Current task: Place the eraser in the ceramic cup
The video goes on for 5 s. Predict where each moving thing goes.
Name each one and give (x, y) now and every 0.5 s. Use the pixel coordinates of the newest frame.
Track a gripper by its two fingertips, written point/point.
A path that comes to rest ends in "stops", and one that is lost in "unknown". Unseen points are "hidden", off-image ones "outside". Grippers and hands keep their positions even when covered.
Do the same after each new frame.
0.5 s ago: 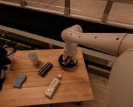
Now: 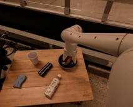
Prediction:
robot's right gripper: (64, 59)/(76, 62) (64, 59)/(76, 62) (64, 59)/(76, 62) (64, 59)/(76, 62) (60, 59)/(72, 61) (57, 60)/(69, 60) (54, 63)/(67, 62) (51, 65)/(64, 64) (49, 66)/(61, 65) (48, 66)/(59, 66) (47, 68)/(59, 68)

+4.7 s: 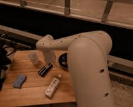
black eraser with white stripes: (45, 70) (45, 70) (45, 70) (44, 70) (44, 69) (44, 69) (44, 69) (43, 69) stops
robot's right gripper: (47, 67)/(59, 67) (47, 69)/(58, 69) (46, 65)/(57, 66) (46, 67)/(57, 68) (45, 67)/(56, 68) (42, 67)/(53, 69) (39, 66)/(50, 68) (39, 66)/(49, 68) (42, 67)/(46, 68) (43, 66)/(45, 66) (39, 64)/(46, 66)

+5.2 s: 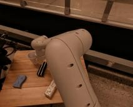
black eraser with white stripes: (42, 69) (41, 68) (40, 66) (40, 65) (39, 63) (38, 62) (37, 60) (36, 58) (35, 57) (35, 55) (34, 54)
robot's right gripper: (36, 63)/(46, 65) (33, 63)/(46, 65) (34, 64)/(47, 66) (36, 67)/(49, 69) (39, 69)/(47, 70) (42, 69)/(45, 69) (41, 67)/(44, 67) (41, 64)/(43, 65) (40, 62)/(42, 62) (37, 57)/(39, 57) (32, 52)/(34, 52)

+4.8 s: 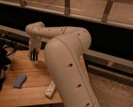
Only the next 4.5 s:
black eraser with white stripes: (34, 55) (34, 54) (33, 53) (32, 53) (32, 52) (31, 52) (31, 51) (30, 51) (30, 50) (29, 50)
robot's right gripper: (34, 54)/(37, 54) (29, 51)/(32, 51) (28, 52)/(31, 52) (26, 50)/(29, 50) (25, 50)/(28, 50) (25, 50)/(28, 50) (24, 50)/(27, 50) (24, 50)/(26, 49) (24, 49)/(26, 49) (28, 48)/(30, 48)

